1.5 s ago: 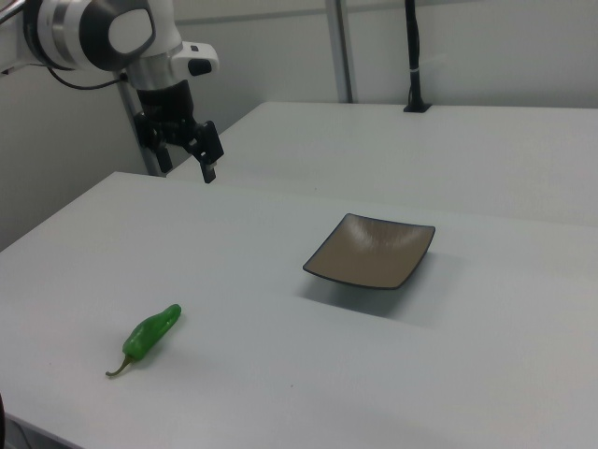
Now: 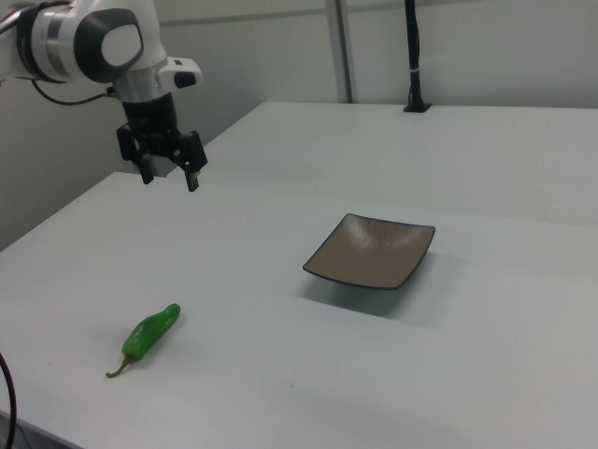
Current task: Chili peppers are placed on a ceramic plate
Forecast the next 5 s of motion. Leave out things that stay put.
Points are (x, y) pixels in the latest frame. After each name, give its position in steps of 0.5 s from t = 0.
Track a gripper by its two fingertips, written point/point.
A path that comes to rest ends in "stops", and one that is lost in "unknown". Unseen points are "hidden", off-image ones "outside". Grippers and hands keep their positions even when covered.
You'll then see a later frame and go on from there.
green chili pepper: (149, 336) (149, 336) (149, 336) (149, 336) (149, 336) (147, 336) (144, 337) (142, 337) (149, 304) (162, 251) (204, 220)
gripper: (193, 189)/(152, 183) (165, 217)/(123, 212) (147, 261)/(103, 258) (152, 283)/(112, 278) (158, 305)/(120, 299) (168, 320)/(131, 313) (168, 331)/(131, 324) (159, 335)/(141, 332) (154, 320)/(140, 318) (171, 253)/(156, 250) (221, 217)/(205, 214)

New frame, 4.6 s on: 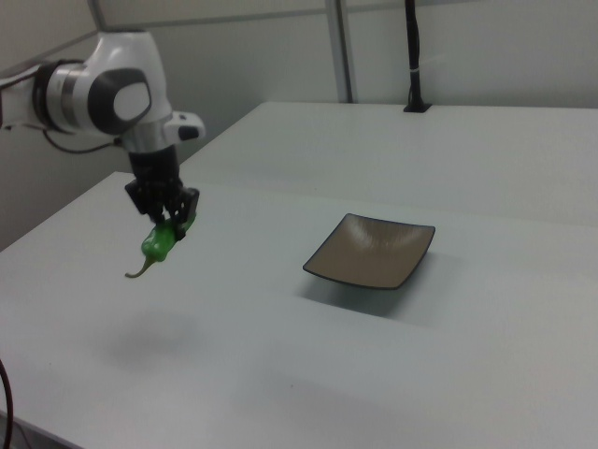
green chili pepper: (165, 238) (216, 215) (271, 214) (325, 212) (362, 219) (375, 236) (383, 247) stops
gripper: (181, 238)/(166, 235) (234, 216)/(217, 213) (303, 213)/(288, 209) (354, 204)/(339, 200) (377, 216)/(363, 211) (385, 228)/(372, 222) (394, 230)/(362, 216) (370, 189)/(334, 175) (273, 180)/(234, 164) (199, 174)/(156, 162) (214, 179)/(173, 171)

